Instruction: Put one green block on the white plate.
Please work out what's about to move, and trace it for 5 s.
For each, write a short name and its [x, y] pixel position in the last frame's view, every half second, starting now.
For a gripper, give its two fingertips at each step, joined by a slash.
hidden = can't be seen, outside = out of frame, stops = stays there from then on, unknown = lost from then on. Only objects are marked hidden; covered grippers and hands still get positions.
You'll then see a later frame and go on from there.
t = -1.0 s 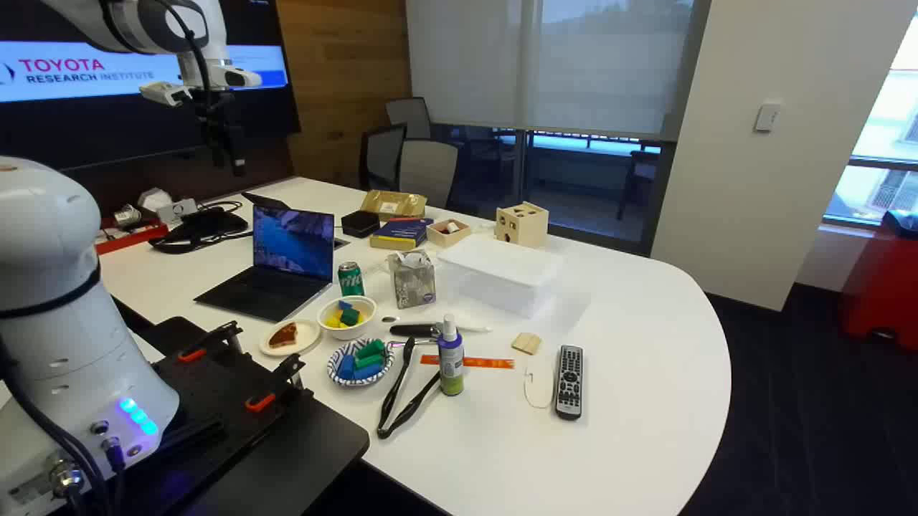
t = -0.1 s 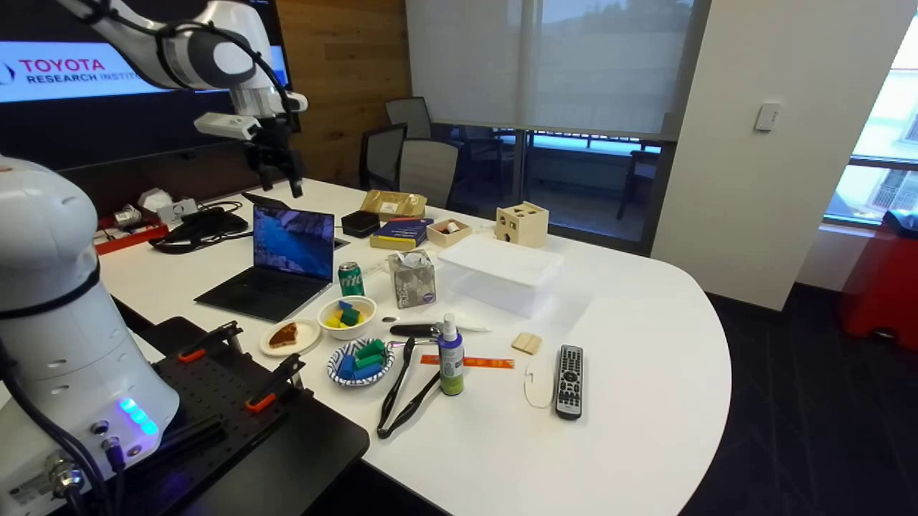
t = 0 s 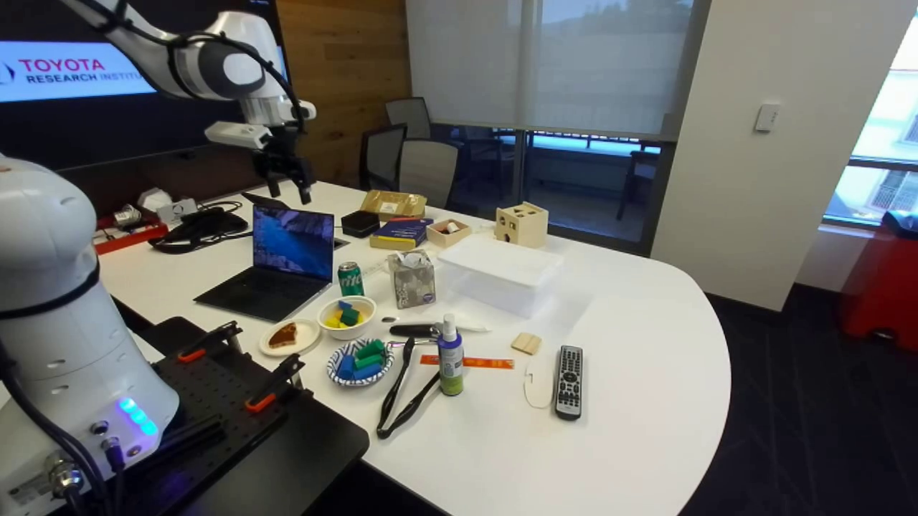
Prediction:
green block: [350, 315] [350, 315] [350, 315] [350, 315] [350, 315] [349, 313] [347, 308] [331, 288] [287, 301] [285, 308] [287, 314]
gripper: [307, 202]/[279, 196] [341, 261]/[312, 254] [343, 296]/[315, 288] [352, 310]/[324, 301] [367, 317]/[339, 307] [361, 318]/[345, 312] [359, 316]/[345, 310] [342, 293]/[328, 288] [304, 305]/[291, 300] [298, 315]/[286, 311] [301, 320]/[289, 316]

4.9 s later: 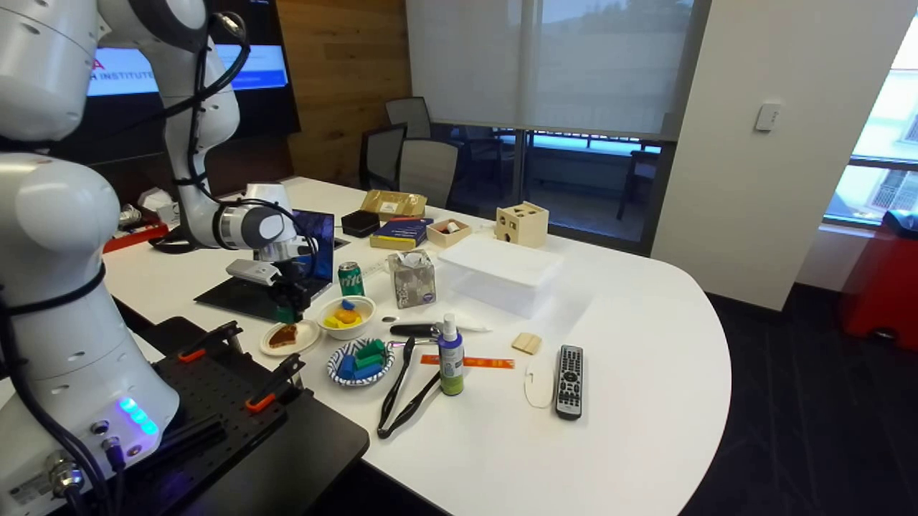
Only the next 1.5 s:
green block: [285, 314] [295, 321] [301, 329] [301, 331]
gripper: [300, 320]/[288, 316] [307, 322]/[295, 318] [314, 320]/[292, 314] [318, 294]/[294, 286]

